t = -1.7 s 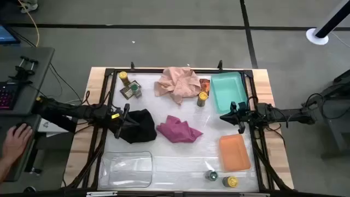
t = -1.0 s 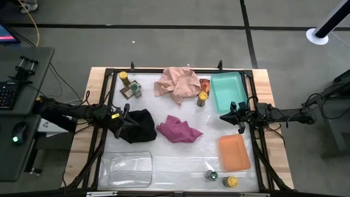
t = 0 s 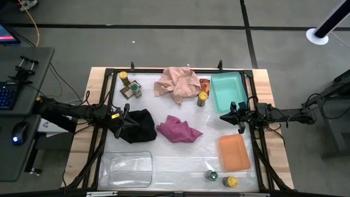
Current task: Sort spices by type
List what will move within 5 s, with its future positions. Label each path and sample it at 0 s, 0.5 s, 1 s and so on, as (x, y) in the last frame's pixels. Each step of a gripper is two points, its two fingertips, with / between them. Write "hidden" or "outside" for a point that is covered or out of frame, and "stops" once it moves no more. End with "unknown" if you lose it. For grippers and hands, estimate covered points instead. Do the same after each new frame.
robot's right gripper: (220, 118)/(220, 118) (220, 118)/(220, 118) (220, 118)/(220, 118) (220, 118)/(220, 118) (220, 117)/(220, 117) (217, 100)/(218, 98) (200, 93)/(207, 88) (199, 99)/(206, 93) (201, 98)/(208, 91) (203, 95)/(203, 95) (201, 97)/(201, 97)

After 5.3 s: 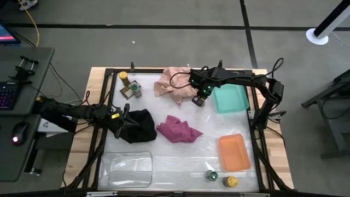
yellow-lidded spice jar: (202, 99) (202, 99) (202, 99) (202, 99) (203, 99) (206, 97) (217, 87) (221, 76) (222, 74) (219, 76) (219, 77)
robot's right gripper: (201, 98)/(201, 98) (202, 99)/(202, 99) (202, 94)/(202, 93) (201, 99)/(207, 91) (200, 100)/(207, 91) (202, 101)/(206, 95) (219, 86)/(224, 80) (216, 79)/(222, 75) (219, 74)/(225, 72) (216, 76)/(222, 74) (214, 78)/(225, 76)

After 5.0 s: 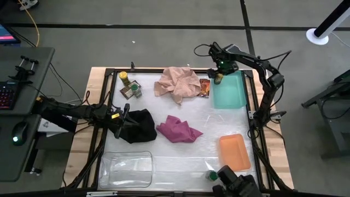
yellow-lidded spice jar: hidden hidden (230, 182) (230, 182) (230, 182) (230, 182) hidden hidden (219, 172) (204, 102) (226, 75)
robot's right gripper: (214, 78)/(225, 76) (221, 79)/(231, 75) (225, 119)/(231, 112) (234, 157)/(238, 144) (244, 195)/(241, 178) (233, 188)/(233, 173) (233, 187)/(233, 171) (231, 187)/(232, 174) (227, 190)/(228, 180) (202, 102)/(208, 97) (227, 73)/(233, 69)

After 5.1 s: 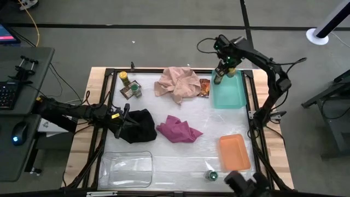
yellow-lidded spice jar: (231, 71) (228, 73) (226, 75) stops
robot's left gripper: (139, 125)/(139, 125) (139, 125)/(139, 125) (139, 125)/(139, 125) (139, 125)/(139, 125) (139, 125)/(139, 125) (121, 105)/(121, 105) (129, 75)/(132, 76) (119, 75)/(127, 76) (116, 75)/(125, 75) (118, 73)/(126, 72) (118, 72)/(127, 71)
robot's right gripper: (226, 71)/(232, 67) (222, 73)/(229, 71) (222, 73)/(230, 71) (224, 72)/(232, 68) (209, 60)/(216, 60) (189, 70)/(189, 69) (190, 70)/(191, 70) stops

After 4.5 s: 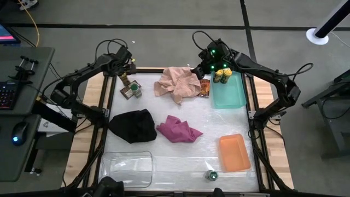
yellow-lidded spice jar: (125, 79) (125, 79) (125, 79) (125, 79) (125, 80) (126, 83) (130, 72) (167, 66) (208, 84) (217, 84) (217, 84)
robot's left gripper: (118, 73)/(126, 72) (118, 72)/(127, 71) (116, 71)/(124, 69) (118, 72)/(126, 70) (118, 77)/(125, 75) (121, 80)/(128, 78) (124, 69)/(130, 69) (162, 59)/(168, 61) (205, 77)/(208, 83) (213, 80)/(216, 86) (212, 79)/(215, 85)
robot's right gripper: (191, 72)/(191, 72) (191, 72)/(192, 72) (192, 71)/(192, 71) (192, 71)/(192, 71) (192, 71)/(192, 71) (192, 70)/(193, 70) (197, 64)/(198, 64) (215, 70)/(216, 70) (226, 76)/(226, 76) (227, 87)/(227, 87) (220, 85)/(220, 85)

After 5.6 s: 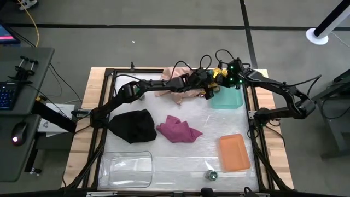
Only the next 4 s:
robot's left gripper: (213, 77)/(216, 86) (212, 76)/(215, 84) (208, 65)/(211, 74) (188, 66)/(191, 74) (153, 78)/(158, 82) (150, 76)/(156, 80) (148, 78)/(153, 83) (148, 79)/(153, 84) (147, 84)/(151, 88)
robot's right gripper: (217, 84)/(217, 84) (218, 83)/(218, 83) (222, 80)/(222, 80) (228, 73)/(228, 73) (225, 79)/(225, 79) (222, 91)/(222, 91) (219, 90)/(219, 90) (214, 86)/(214, 86) (213, 86)/(213, 86)

